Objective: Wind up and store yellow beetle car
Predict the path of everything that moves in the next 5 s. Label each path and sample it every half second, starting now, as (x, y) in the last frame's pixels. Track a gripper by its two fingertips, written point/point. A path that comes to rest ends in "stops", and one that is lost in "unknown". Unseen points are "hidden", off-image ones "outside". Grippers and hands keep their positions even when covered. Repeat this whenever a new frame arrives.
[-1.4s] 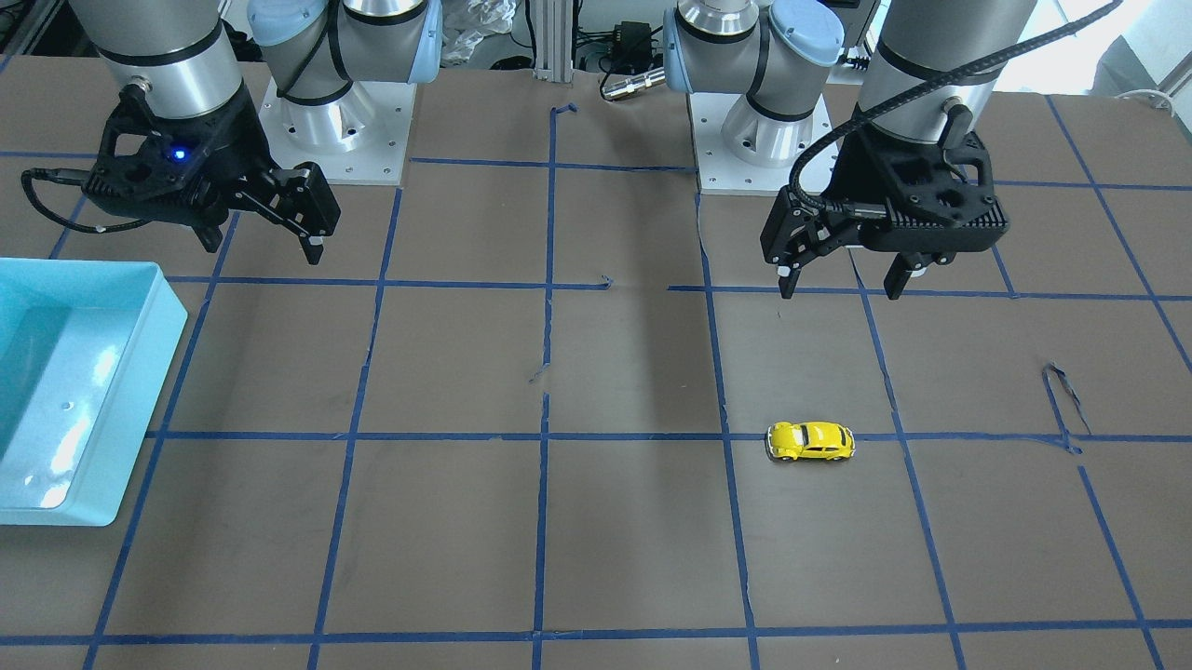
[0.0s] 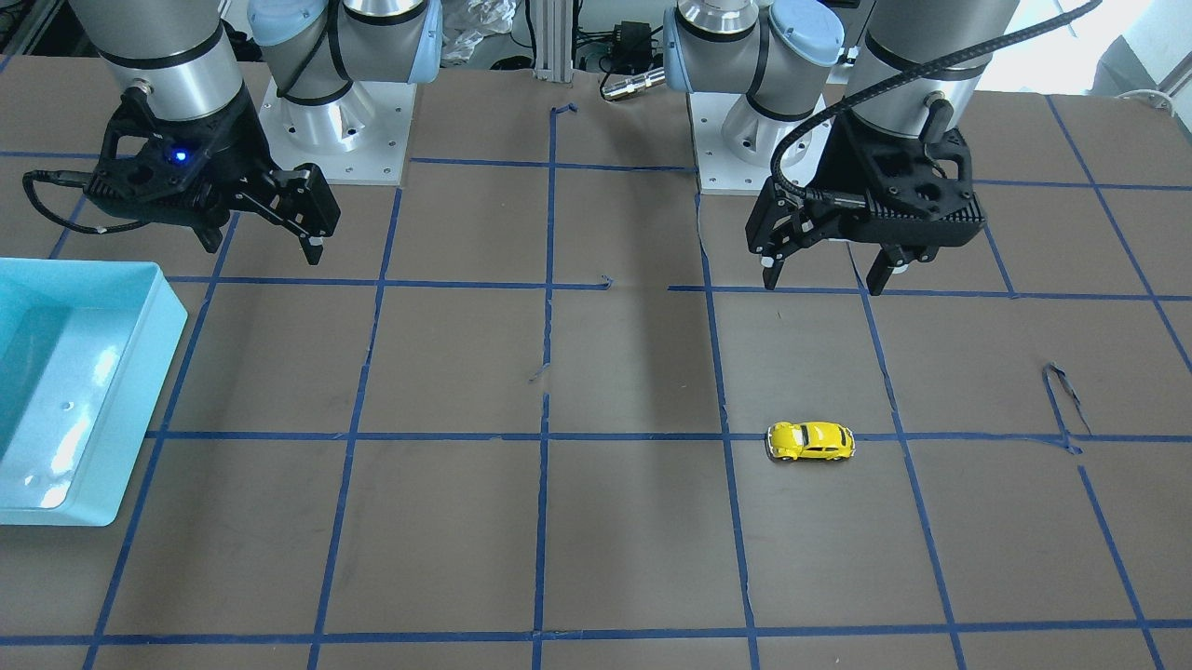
robot's left gripper: (866, 290)/(771, 285) (869, 286)/(774, 281) (870, 286)/(775, 281) (869, 286)/(775, 281) (865, 336)/(781, 297) (864, 425)/(816, 360) (839, 466)/(816, 398) (828, 463)/(815, 397) (830, 460)/(817, 401) (826, 459)/(813, 402) (824, 466)/(812, 411)

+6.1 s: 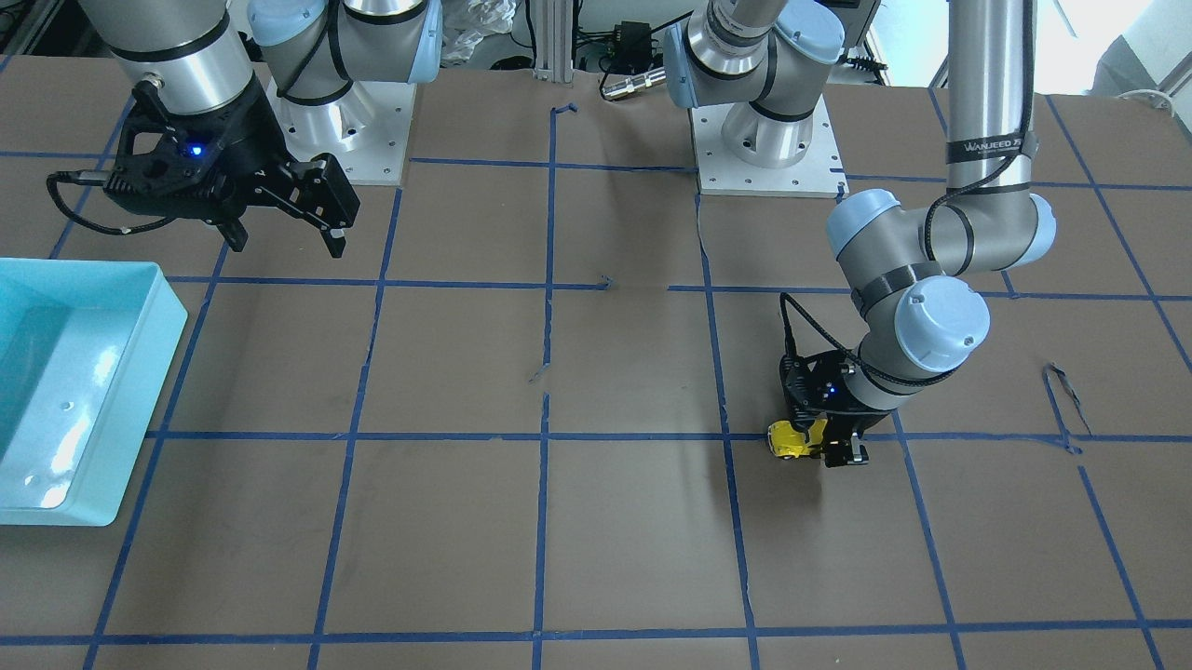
yellow beetle toy car: (810, 441) (833, 438) (855, 435) (875, 433) (892, 431) (906, 430) (856, 432) (786, 436) (716, 439) (443, 452) (183, 463)
robot's left gripper: (816, 454)/(807, 414) (828, 449)/(821, 420) (857, 449)/(851, 419) (884, 446)/(877, 417) (899, 445)/(892, 416) (908, 444)/(901, 415) (913, 443)/(905, 415) (922, 455)/(908, 404) (924, 458)/(908, 402) (901, 464)/(872, 406) (865, 445)/(817, 387)

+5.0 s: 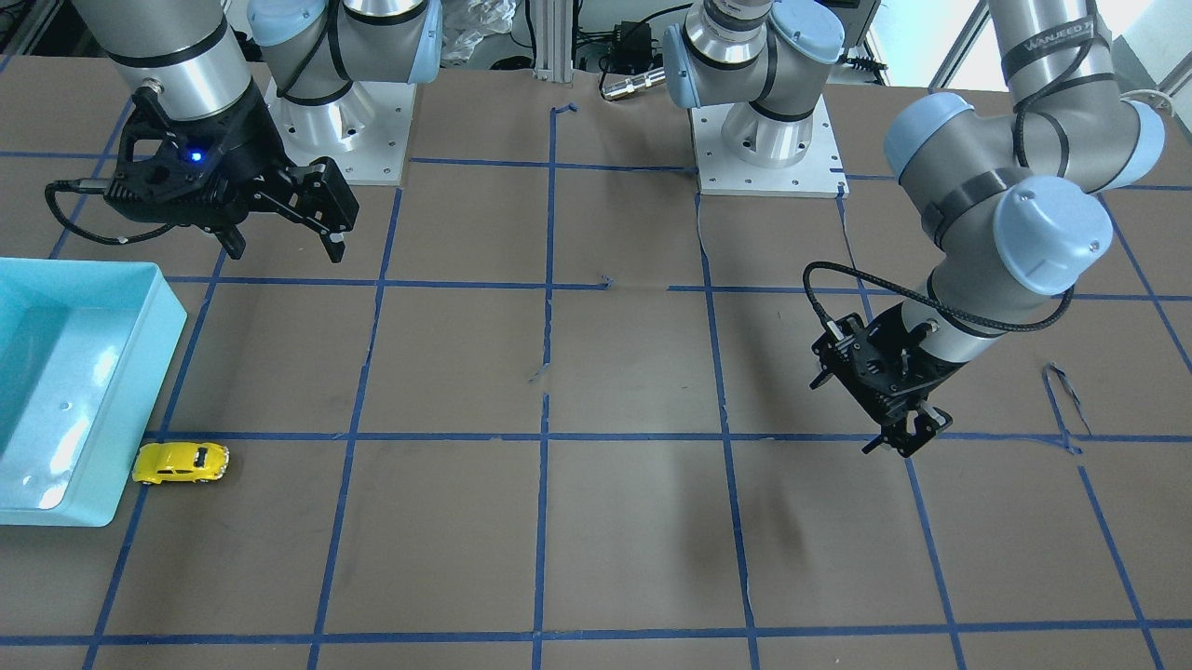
yellow beetle toy car: (182, 463) (184, 463) (185, 463) (186, 463) (186, 463) (186, 463) (187, 463) (188, 463) (188, 465) (161, 459) (100, 418)
robot's left gripper: (866, 447)/(819, 389) (879, 415)/(813, 367) (900, 369)/(814, 342) (871, 258)/(775, 246) (869, 208)/(774, 208) (883, 201)/(785, 202) (887, 191)/(791, 194) (889, 185)/(796, 192) (873, 185)/(782, 191) stops
robot's right gripper: (336, 254)/(245, 251) (333, 255)/(242, 251) (309, 304)/(215, 318) (250, 334)/(167, 378) (203, 381)/(140, 444) (200, 419)/(155, 486) (208, 430)/(170, 495) (213, 428)/(180, 487) (201, 445)/(183, 477) (197, 459)/(177, 495) (98, 392)/(73, 431)

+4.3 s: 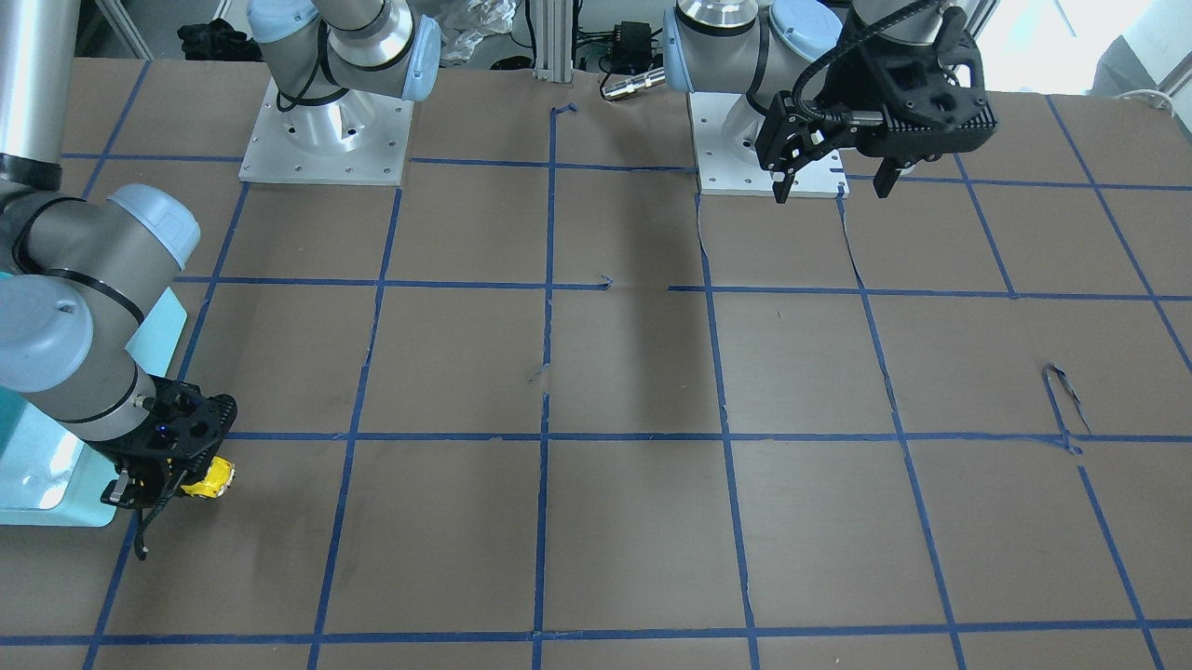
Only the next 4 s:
yellow beetle toy car: (188, 476) (127, 435) (65, 394) (25, 367) (52, 382) (62, 385) stops
robot's left gripper: (873, 192)/(781, 198) (873, 194)/(781, 199) (871, 195)/(780, 200) (870, 195)/(779, 201) (870, 196)/(778, 201) (869, 199)/(777, 205) (869, 201)/(778, 206) (865, 197)/(773, 200) (841, 207)/(752, 205)
robot's right gripper: (199, 454)/(179, 488) (156, 429)/(134, 468) (33, 362)/(12, 400) (31, 350)/(16, 383) (57, 367)/(41, 400) (23, 339)/outside (55, 295)/outside (128, 283)/(24, 290) (228, 283)/(131, 275)

